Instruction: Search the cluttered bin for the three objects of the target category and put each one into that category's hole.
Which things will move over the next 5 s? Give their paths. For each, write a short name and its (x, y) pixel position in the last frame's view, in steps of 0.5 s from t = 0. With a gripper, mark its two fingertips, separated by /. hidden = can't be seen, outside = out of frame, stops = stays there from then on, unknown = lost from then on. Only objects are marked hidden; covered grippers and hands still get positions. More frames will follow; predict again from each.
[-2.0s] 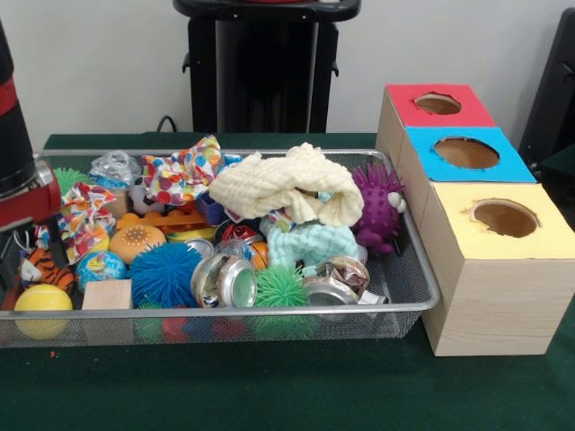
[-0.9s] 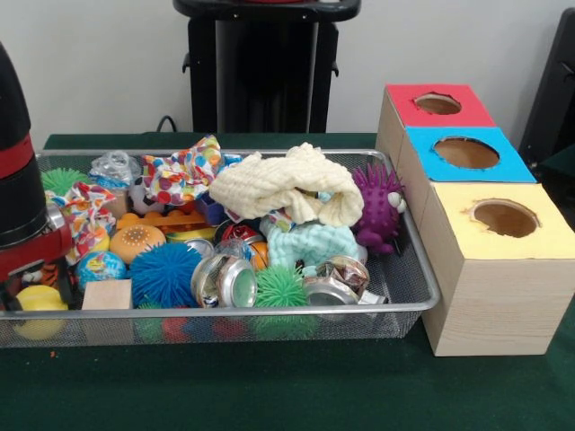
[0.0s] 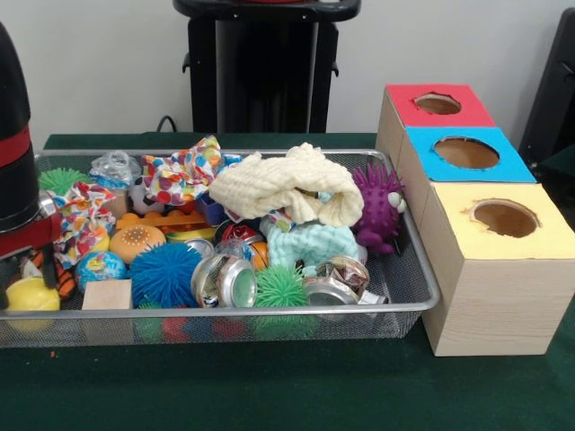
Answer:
orange striped plush tiger: (48, 274) (48, 274) (48, 274) (49, 275) (50, 268) (52, 263) (57, 255) (57, 252) (48, 246) (54, 242) (63, 243)
yellow ball: (31, 304) (34, 311) (34, 312) (34, 312) (52, 312) stops
crumpled polka-dot paper: (76, 220) (76, 221) (75, 221) (79, 219) (86, 211) (88, 206) (89, 200) (89, 199) (87, 195) (91, 193) (95, 190)
gripper: (43, 293)/(6, 310) (23, 278)/outside (19, 272)/outside (33, 261)/outside (43, 253)/(10, 268) (48, 252)/(16, 267) (51, 253)/(20, 269) (51, 254)/(19, 269) (31, 262)/(31, 262) (33, 259)/(33, 259) (63, 236)/(63, 236)

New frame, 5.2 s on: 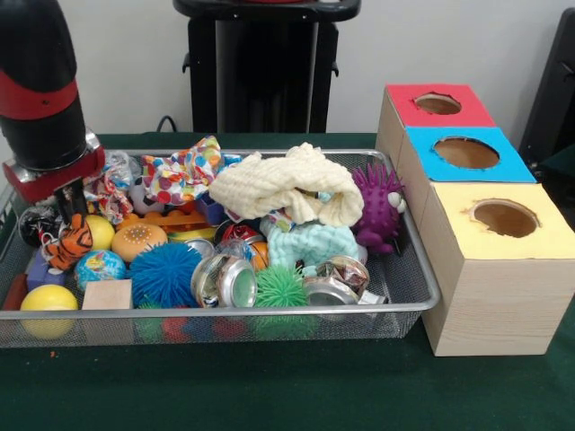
gripper: (75, 223)/(75, 223) (95, 201)/(95, 201) (98, 199)/(70, 214) (95, 203)/(66, 218) (95, 203)/(63, 217) (101, 199)/(68, 215) (114, 213)/(81, 229) (119, 247)/(87, 263) (115, 258)/(84, 274) (104, 253)/(73, 269) (93, 250)/(61, 265)

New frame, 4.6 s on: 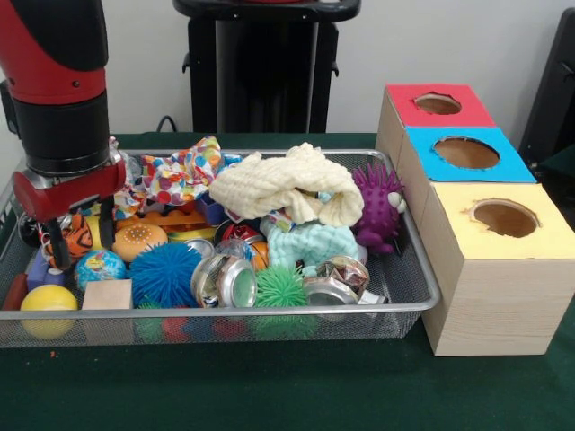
orange striped plush tiger: (67, 242) (68, 242) (67, 241) (60, 237) (56, 233) (52, 230) (48, 228) (38, 194) (78, 113) (187, 83) (282, 80)
gripper: (101, 251)/(69, 267) (92, 250)/(60, 266) (91, 264)/(61, 279) (77, 251)/(47, 266) (75, 240)/(45, 255) (67, 241)/(49, 250) (58, 245)/(58, 245) (51, 208)/(51, 208) (72, 133)/(72, 133) (196, 87)/(196, 87) (297, 92)/(297, 92)

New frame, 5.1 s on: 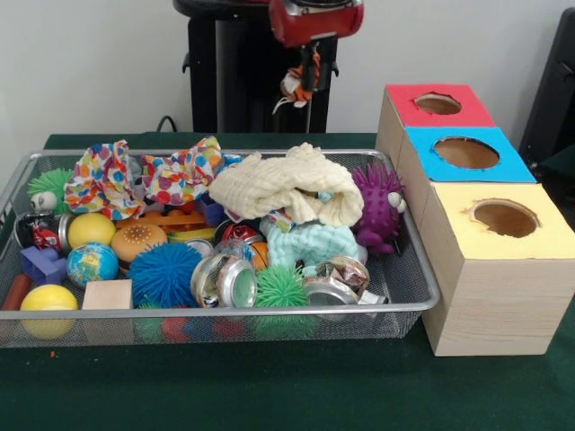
orange striped plush tiger: (300, 80) (336, 56) (369, 36) (412, 20) (420, 29) (421, 47) (428, 64) (438, 83) (438, 96) (437, 103) (442, 105)
gripper: (313, 90)/(313, 90) (344, 71)/(344, 71) (386, 44)/(386, 44) (423, 29)/(423, 29) (430, 39)/(430, 39) (430, 56)/(430, 56) (436, 77)/(436, 77) (447, 94)/(447, 94) (442, 110)/(442, 110) (442, 121)/(442, 121) (460, 120)/(431, 121)

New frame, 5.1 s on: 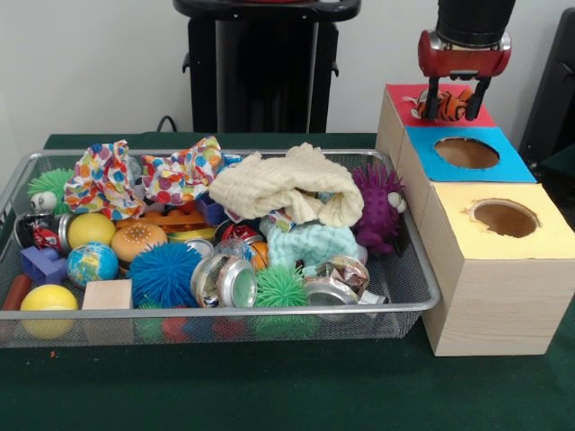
orange striped plush tiger: (444, 105) (441, 104) (440, 98) (438, 99) (438, 99) (437, 93) (439, 98) stops
gripper: (460, 120)/(431, 120) (459, 118)/(430, 119) (456, 111)/(428, 111) (453, 113)/(425, 113) (452, 117)/(423, 116) (453, 99)/(424, 99) (461, 37)/(431, 38) (463, 14)/(433, 15) (443, 19)/(443, 19) (438, 52)/(438, 52) (429, 56)/(429, 56)

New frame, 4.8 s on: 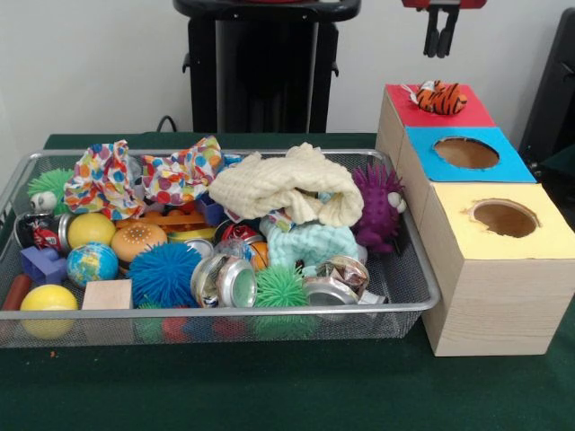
gripper: (431, 57)/(431, 57) (422, 57)/(422, 57) (424, 70)/(424, 70) (438, 86)/(438, 86) (433, 105)/(433, 105) (415, 144)/(415, 144) (414, 143)/(414, 143) (430, 87)/(430, 87) (405, 58)/(405, 58) (273, 73)/(273, 73) (213, 95)/(213, 95)

